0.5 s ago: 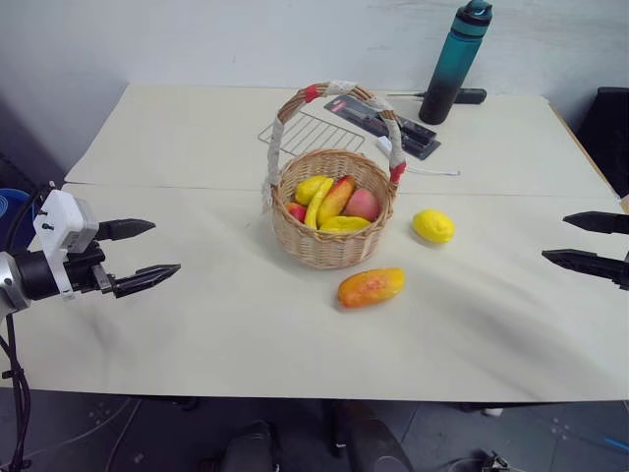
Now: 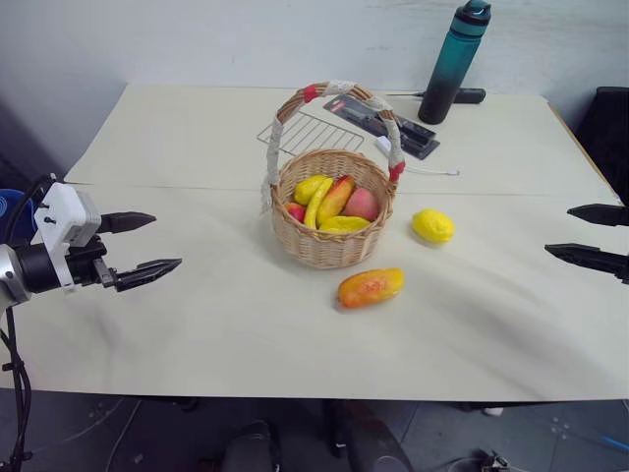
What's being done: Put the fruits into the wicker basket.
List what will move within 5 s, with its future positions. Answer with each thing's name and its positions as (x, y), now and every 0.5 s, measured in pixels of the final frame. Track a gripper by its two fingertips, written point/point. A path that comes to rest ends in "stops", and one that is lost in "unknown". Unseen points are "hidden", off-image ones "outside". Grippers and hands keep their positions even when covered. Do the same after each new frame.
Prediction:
orange mango: (371, 287) (371, 287) (371, 287) (370, 290) (344, 195) (333, 209) (325, 217) (316, 217) stops
yellow lemon: (433, 226) (433, 226) (433, 226) (433, 226) (433, 226) (440, 228) (433, 222) (419, 211) (410, 204) (402, 200) (369, 189)
left gripper: (156, 218)/(182, 261) (199, 225)/(216, 274) (242, 232)/(251, 287) (276, 236)/(278, 297) (268, 215)/(273, 275) (273, 200)/(279, 260) (279, 191)/(286, 253) (291, 186)/(299, 251) (294, 181)/(302, 247) (285, 183)/(295, 247) (281, 180)/(291, 244)
right gripper: (567, 211)/(544, 247) (493, 233)/(480, 269) (419, 255)/(415, 292) (361, 277)/(364, 309) (340, 179)/(331, 216) (369, 177)/(351, 219) (409, 195)/(391, 234) (415, 199)/(396, 229) (414, 198)/(397, 219) (404, 196)/(390, 217) (380, 184)/(361, 203)

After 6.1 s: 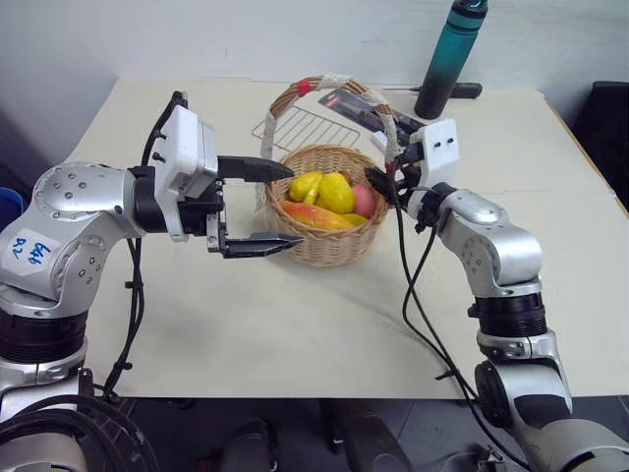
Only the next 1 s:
orange mango: (317, 216) (385, 213) (470, 209)
yellow lemon: (336, 193) (410, 198) (502, 205)
wicker basket: (328, 193) (403, 197) (495, 202)
right gripper: (389, 157)/(365, 169) (467, 170)/(451, 175) (567, 183)/(553, 187)

